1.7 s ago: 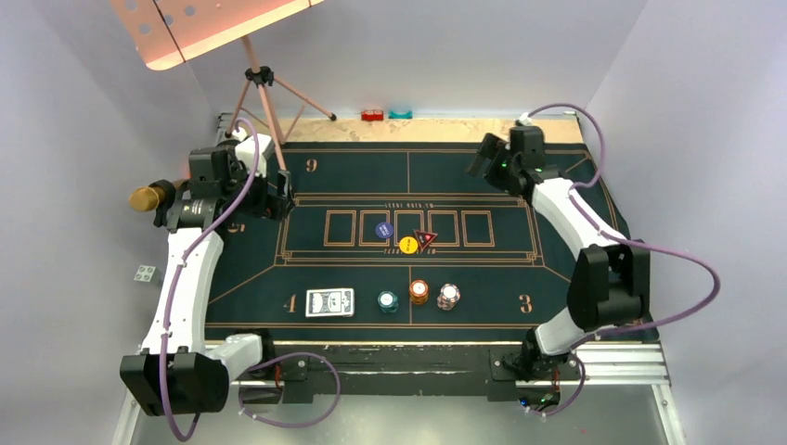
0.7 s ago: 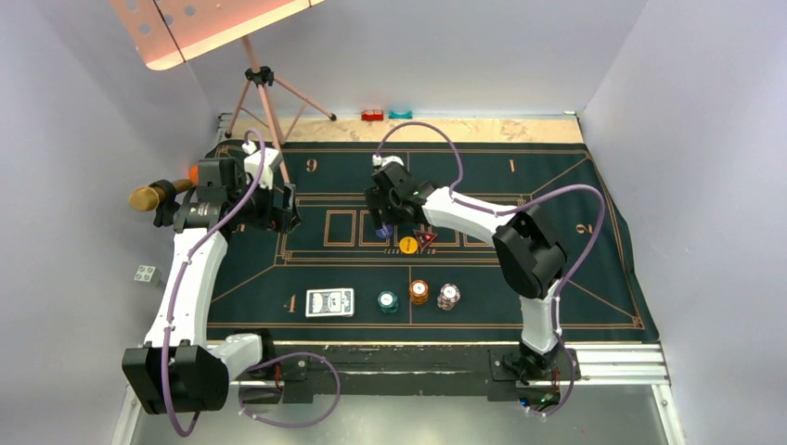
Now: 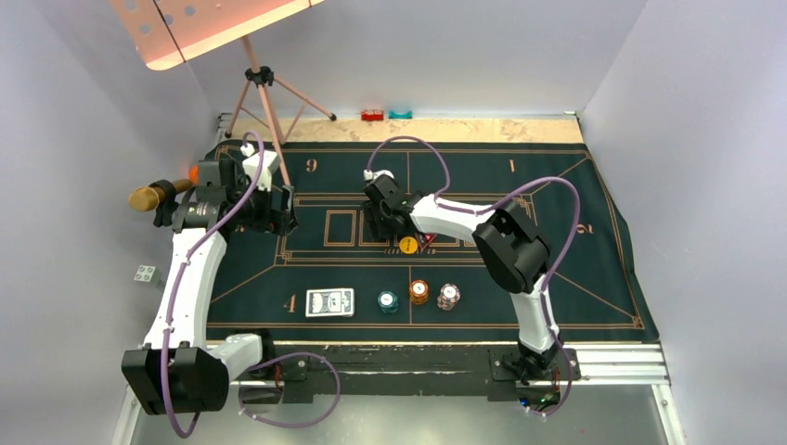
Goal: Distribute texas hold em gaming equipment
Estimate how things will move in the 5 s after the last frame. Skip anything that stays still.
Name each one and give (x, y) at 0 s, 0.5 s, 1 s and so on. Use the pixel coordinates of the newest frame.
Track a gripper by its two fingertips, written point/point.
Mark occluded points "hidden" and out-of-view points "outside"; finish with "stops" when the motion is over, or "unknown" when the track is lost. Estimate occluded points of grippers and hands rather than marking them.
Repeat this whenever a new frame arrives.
robot's left gripper: (264, 214)/(297, 223) (260, 215)/(294, 223) (259, 219)/(293, 226) (260, 224)/(292, 238) (256, 271)/(279, 296) (252, 284)/(271, 311) (244, 280)/(263, 309) (244, 294)/(257, 326) (242, 299)/(249, 327) (243, 280)/(252, 309) (245, 290)/(250, 323)
robot's right gripper: (375, 235)/(394, 228) (356, 240)/(370, 233) (315, 267)/(324, 260) (324, 254)/(343, 239) (377, 246)/(399, 236) (388, 258)/(410, 248) (384, 251)/(407, 241) (385, 250)/(408, 239) (387, 247)/(410, 236) (386, 240)/(410, 229) (388, 238)/(412, 227)

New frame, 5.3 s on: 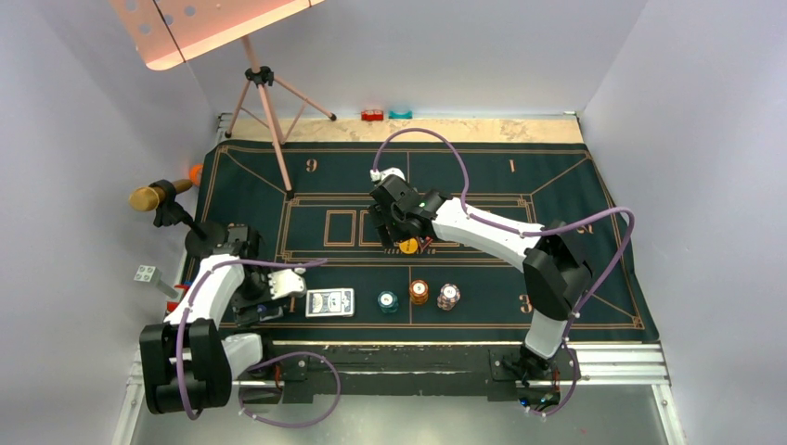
robot's left gripper: (245, 292)/(248, 325) (250, 293)/(252, 326) (250, 291)/(256, 324) (242, 288)/(251, 319) (246, 276)/(258, 307) (253, 260)/(265, 291) (247, 268)/(256, 300) (244, 272)/(252, 304) (244, 272)/(251, 304) (242, 272)/(252, 302) (263, 229)/(279, 258)

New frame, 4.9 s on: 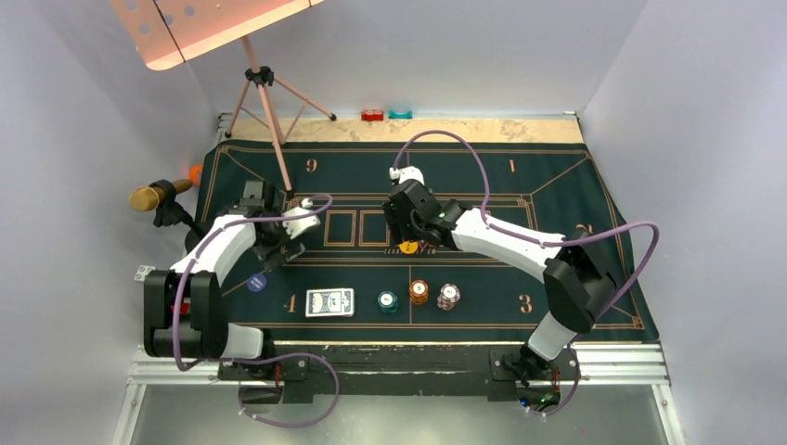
yellow round blind button: (408, 245) (408, 245) (408, 245) hidden hidden (414, 192) hidden hidden hidden hidden hidden
robot's left gripper: (261, 235)/(276, 265) (266, 218)/(287, 246) (262, 222)/(288, 245) (263, 224)/(289, 246) (262, 222)/(288, 244) (262, 229)/(288, 251) stops
robot's right gripper: (397, 232)/(421, 224) (396, 244)/(419, 236) (399, 261)/(421, 253) (395, 252)/(412, 246) (392, 225)/(404, 222) (429, 197)/(439, 197) (411, 192)/(429, 190) (405, 190)/(426, 187) (411, 189)/(431, 187) (427, 187)/(451, 186) (402, 224)/(428, 217)

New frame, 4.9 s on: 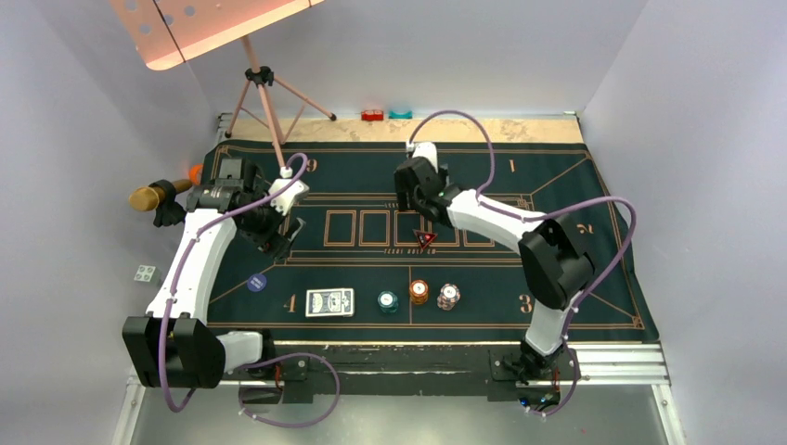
red and black triangular marker: (424, 238) hidden (444, 251) (460, 261) (472, 269) (474, 270) (479, 271) (490, 272) (493, 273) hidden hidden
robot's left gripper: (262, 231)/(288, 254) (262, 233)/(287, 256) (259, 231)/(285, 255) (258, 232)/(282, 258) (257, 234)/(281, 260) (257, 234)/(280, 260) (255, 234)/(278, 260) (256, 234)/(279, 260) (269, 231)/(295, 253) (275, 243)/(299, 264) (262, 235)/(292, 254)
robot's right gripper: (408, 199)/(435, 195) (403, 235)/(427, 227) (417, 235)/(430, 232) (463, 254)/(473, 254) (465, 251)/(485, 253) (436, 262)/(452, 262) (459, 265)/(473, 269) (475, 261)/(489, 265) (402, 218)/(432, 214) (375, 271)/(402, 252) (375, 307)/(397, 284)

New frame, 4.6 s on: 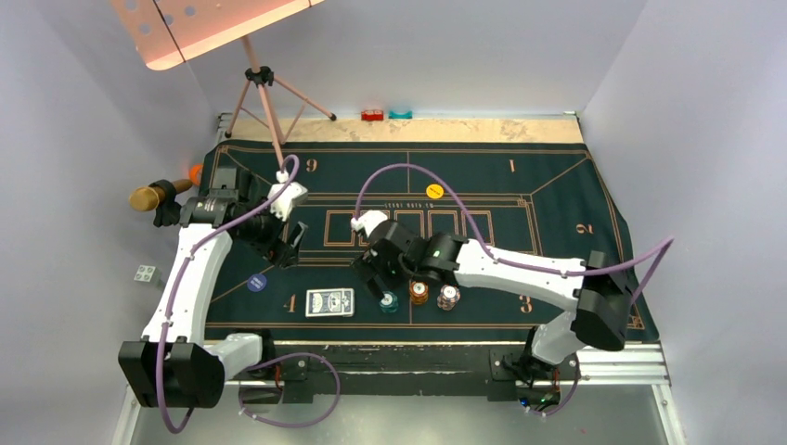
teal poker chip: (387, 300) hidden hidden hidden hidden hidden hidden hidden hidden hidden (307, 251)
robot's left gripper: (272, 240)/(298, 261) (261, 235)/(291, 253) (257, 234)/(288, 252) (257, 234)/(288, 253) (244, 233)/(277, 246) (220, 219)/(258, 227) (231, 225)/(268, 231) (240, 220)/(275, 227) (259, 205)/(291, 215) (253, 203)/(287, 211) (244, 200)/(279, 208)
robot's right gripper: (370, 288)/(396, 265) (377, 308)/(396, 287) (382, 305)/(392, 293) (376, 297)/(386, 285) (320, 270)/(330, 258) (298, 255)/(307, 244) (317, 257)/(327, 247) (306, 236)/(316, 228) (303, 253)/(313, 245) (294, 261)/(315, 242) (332, 252)/(357, 230)

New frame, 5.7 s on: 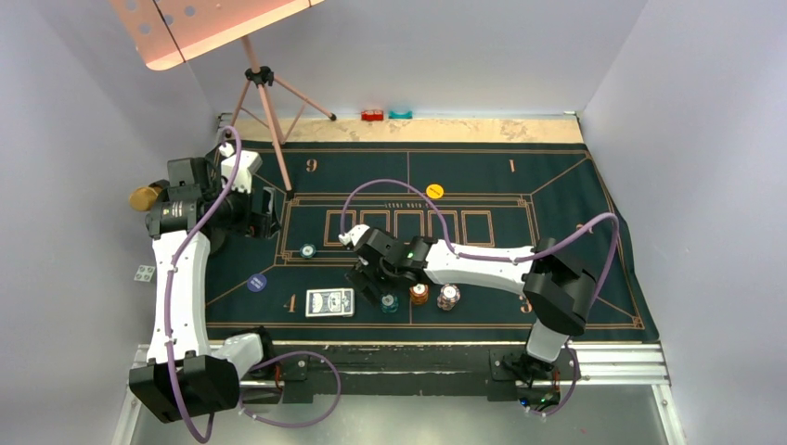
teal poker chip: (389, 301) hidden hidden hidden hidden hidden (458, 191) (456, 193) hidden (456, 193) (456, 193)
robot's left gripper: (245, 217)/(280, 226) (245, 218)/(279, 227) (242, 218)/(277, 227) (242, 218)/(276, 227) (241, 218)/(275, 229) (239, 220)/(274, 232) (240, 222)/(274, 235) stops
robot's right gripper: (370, 298)/(392, 273) (378, 307)/(395, 286) (383, 305)/(393, 293) (376, 294)/(386, 283) (407, 204)/(421, 200) (436, 186)/(449, 185) (451, 191)/(464, 191) (445, 190)/(471, 190) (390, 247)/(420, 233) (375, 299)/(399, 277) (377, 303)/(396, 285)

